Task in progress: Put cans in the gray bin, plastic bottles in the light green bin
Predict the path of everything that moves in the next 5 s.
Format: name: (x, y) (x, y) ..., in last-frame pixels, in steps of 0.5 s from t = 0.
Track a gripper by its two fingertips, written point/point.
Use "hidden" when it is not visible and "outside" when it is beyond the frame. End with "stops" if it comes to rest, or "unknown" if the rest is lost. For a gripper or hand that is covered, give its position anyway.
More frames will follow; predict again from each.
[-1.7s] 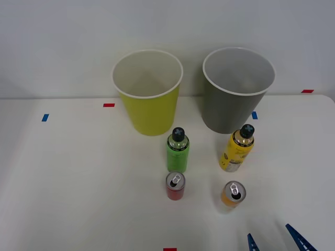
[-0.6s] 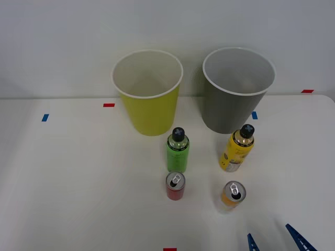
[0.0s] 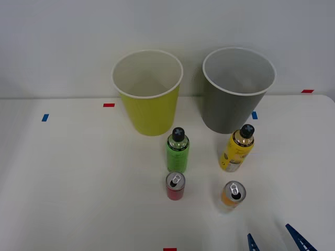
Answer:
robot's right gripper: (252, 238)/(287, 229) (252, 238)/(287, 229) (251, 238)/(287, 229) (251, 242)/(287, 229) (243, 232)/(281, 219) (236, 230)/(272, 217) (217, 213)/(250, 198) (208, 200)/(240, 185) (209, 197)/(240, 182) (213, 196)/(236, 185) (216, 192)/(229, 185)

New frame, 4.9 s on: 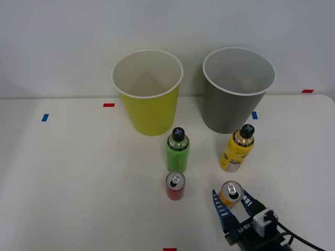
orange and white can: (229, 196) (233, 194) (237, 191) (236, 169) (230, 126) (231, 75) (238, 47) (244, 34) (247, 35) (242, 47) (222, 97)
robot's right gripper: (216, 192)/(229, 185) (218, 192)/(228, 186) (227, 188)/(229, 187) (235, 168)/(237, 167) (223, 115)/(226, 115) (228, 61)/(230, 61) (233, 28)/(236, 29) (243, 25)/(246, 25) (244, 25)/(247, 25) (235, 24)/(255, 26) (224, 26)/(260, 28)

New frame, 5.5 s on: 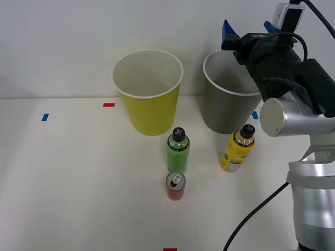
robot's right gripper: (228, 24)/(265, 25) (245, 50)/(286, 49) (253, 97)/(295, 93) (256, 142)/(299, 138) (264, 184)/(309, 183) (272, 207)/(317, 212) (265, 228)/(304, 233) (268, 235)/(310, 238) (275, 233)/(315, 237) (282, 229)/(315, 230) (287, 218)/(328, 216)

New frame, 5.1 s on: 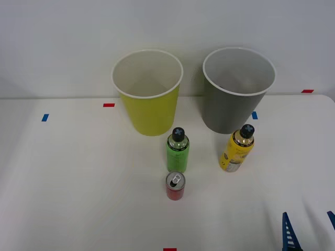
robot's right gripper: (287, 217)/(328, 216) (291, 222)/(332, 223) (296, 224)/outside (298, 225)/outside (300, 225)/outside (295, 223)/outside (295, 227)/outside (298, 225)/outside (298, 223)/outside (297, 224)/outside (297, 224)/outside

